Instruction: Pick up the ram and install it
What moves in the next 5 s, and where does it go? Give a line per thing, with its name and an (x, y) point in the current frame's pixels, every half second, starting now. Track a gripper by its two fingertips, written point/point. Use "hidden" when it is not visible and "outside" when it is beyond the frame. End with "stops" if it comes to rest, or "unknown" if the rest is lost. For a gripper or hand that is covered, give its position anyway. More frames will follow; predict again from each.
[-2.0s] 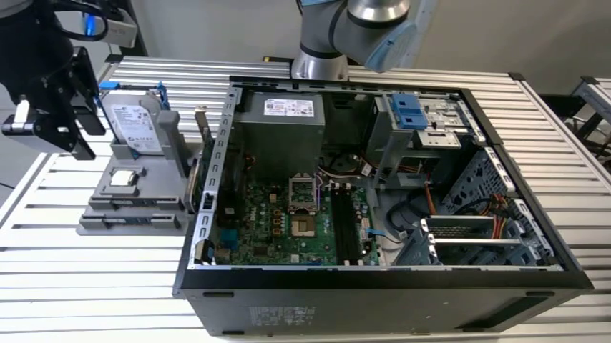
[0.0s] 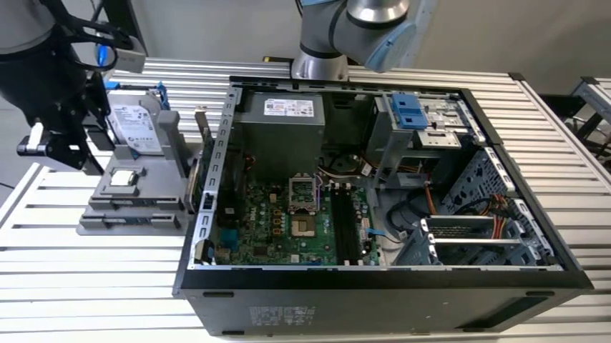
gripper: (109, 131)/(85, 182) (111, 134)/(86, 185) (113, 138)/(87, 188) (114, 140)/(88, 191) (116, 143)/(89, 193) (118, 146)/(91, 195) (119, 148)/(92, 198) (121, 152)/(95, 201) (122, 155)/(98, 204) (123, 158)/(100, 207) (124, 160)/(102, 209)

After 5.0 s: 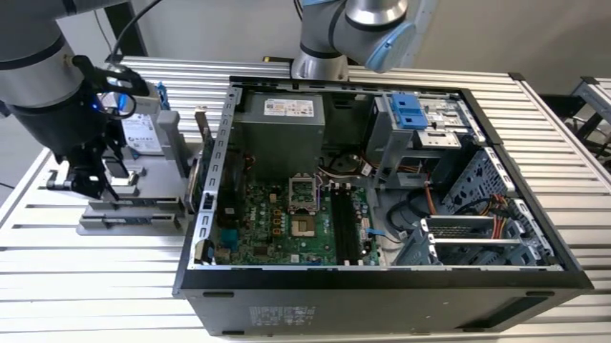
gripper: (124, 160)/(102, 209) (125, 162)/(103, 210) (125, 164)/(105, 212) (127, 167)/(108, 216) (129, 171)/(111, 219) (130, 175)/(112, 223) (129, 179)/(111, 228) (130, 183)/(112, 231) (132, 186)/(114, 235) (134, 190)/(117, 238) (134, 192)/(118, 240)

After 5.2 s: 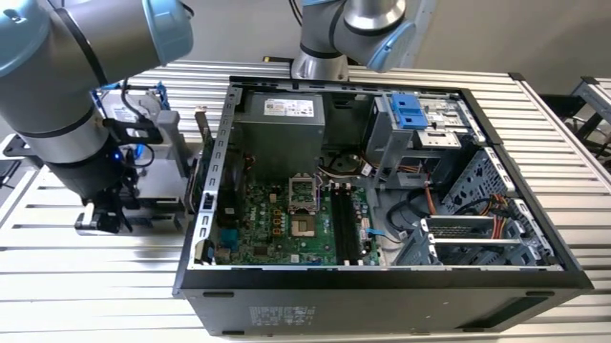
RAM stick: (129, 220) (129, 220) (129, 220) (129, 220) (129, 220) (129, 220) (129, 220) (128, 219) (127, 217) (124, 213) (121, 209)
gripper: (135, 193)/(118, 241) (135, 194)/(118, 241) (135, 194)/(118, 241) (135, 193)/(119, 241) (133, 204)/(123, 232) (130, 220)/(130, 220) (130, 220)/(130, 220) (130, 219)/(130, 219) (129, 218)/(129, 218) (127, 215)/(127, 215) (125, 212)/(125, 212)

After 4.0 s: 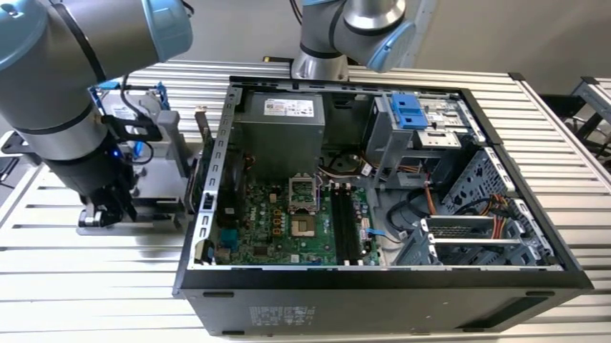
RAM stick: (127, 217) (124, 213) (121, 209) (118, 205) (115, 201) (111, 195) (108, 188) (105, 182) (102, 176) (98, 171) (95, 168)
gripper: (129, 218)/(129, 218) (127, 215)/(127, 215) (125, 212)/(125, 212) (122, 207)/(122, 207) (118, 201)/(118, 201) (112, 192)/(112, 192) (107, 183)/(107, 183) (103, 178)/(103, 178) (101, 174)/(101, 174) (98, 171)/(98, 171) (96, 167)/(96, 167)

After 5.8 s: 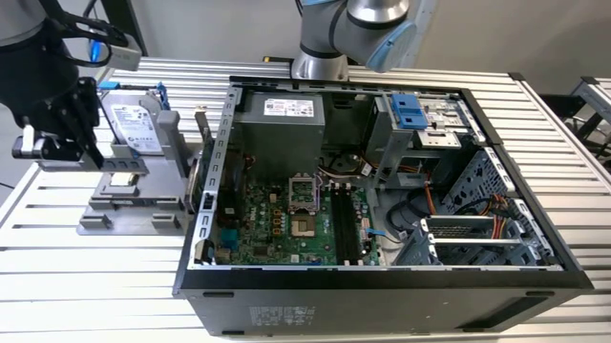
RAM stick: (93, 165) (91, 163) (90, 161) (88, 160) (87, 158) (83, 153) (78, 146) (73, 139) (68, 131) (66, 130) (74, 129)
gripper: (94, 164)/(94, 164) (93, 162)/(93, 162) (92, 161)/(92, 161) (91, 160)/(91, 160) (90, 158)/(90, 158) (88, 154)/(88, 154) (83, 147)/(83, 147) (78, 139)/(78, 139) (73, 130)/(73, 130) (71, 127)/(71, 127) (78, 127)/(78, 127)

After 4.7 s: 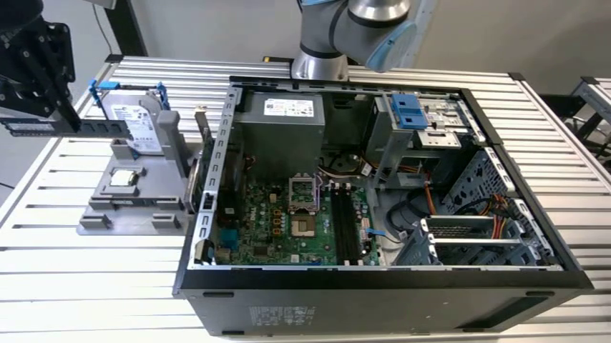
RAM stick: (66, 129) (80, 129) (94, 129) (107, 129) (118, 129) (130, 129) (139, 130) (147, 130) (156, 130) (163, 130) (174, 130)
gripper: (71, 127)/(71, 127) (84, 127)/(84, 127) (100, 128)/(100, 128) (114, 128)/(114, 128) (127, 128)/(127, 128) (137, 128)/(137, 128) (145, 129)/(145, 129) (153, 129)/(153, 129) (162, 129)/(162, 129) (169, 129)/(169, 129) (181, 129)/(181, 129)

